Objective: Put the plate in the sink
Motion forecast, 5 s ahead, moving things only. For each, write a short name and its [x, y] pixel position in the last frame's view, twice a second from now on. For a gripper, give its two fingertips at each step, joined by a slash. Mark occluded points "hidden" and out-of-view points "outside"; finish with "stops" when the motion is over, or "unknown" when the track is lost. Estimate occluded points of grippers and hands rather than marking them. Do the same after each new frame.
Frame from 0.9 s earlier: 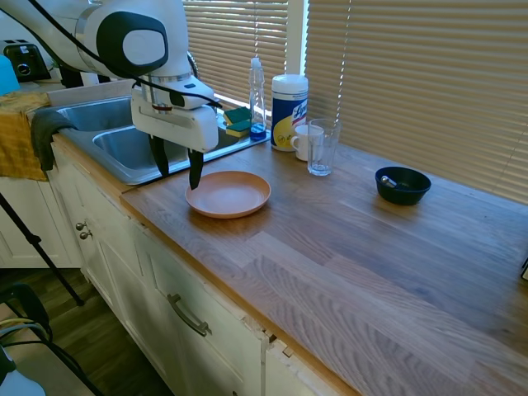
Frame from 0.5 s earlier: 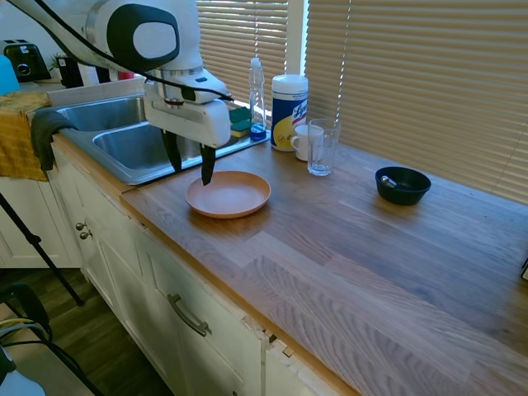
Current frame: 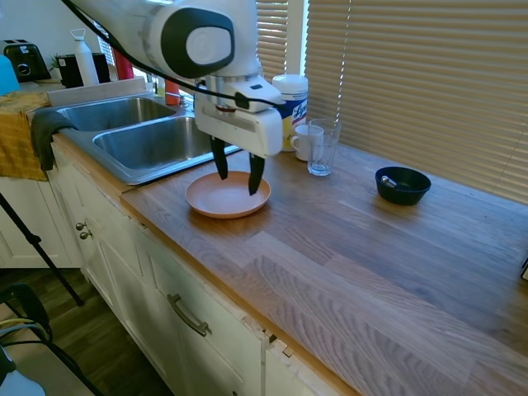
orange plate: [228, 195] [228, 195] [228, 195] [227, 195] [224, 192] [219, 189] [220, 185] [219, 176] [193, 137] [176, 133] [162, 141]
gripper: [260, 193]/[233, 179] [280, 213]/[250, 196] [269, 210]/[240, 192] [265, 208]/[237, 190] [262, 205]/[240, 191] [259, 202]/[247, 193] [254, 195]/[253, 194] [253, 180]/[253, 180] [222, 135]/[222, 135] [203, 122]/[203, 122] [185, 126]/[185, 126]

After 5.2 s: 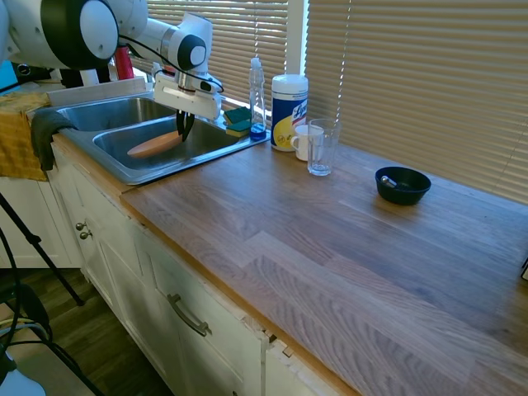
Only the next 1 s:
gripper: [183, 137]/[183, 137] [186, 154]/[186, 154] [189, 151]/[183, 149]

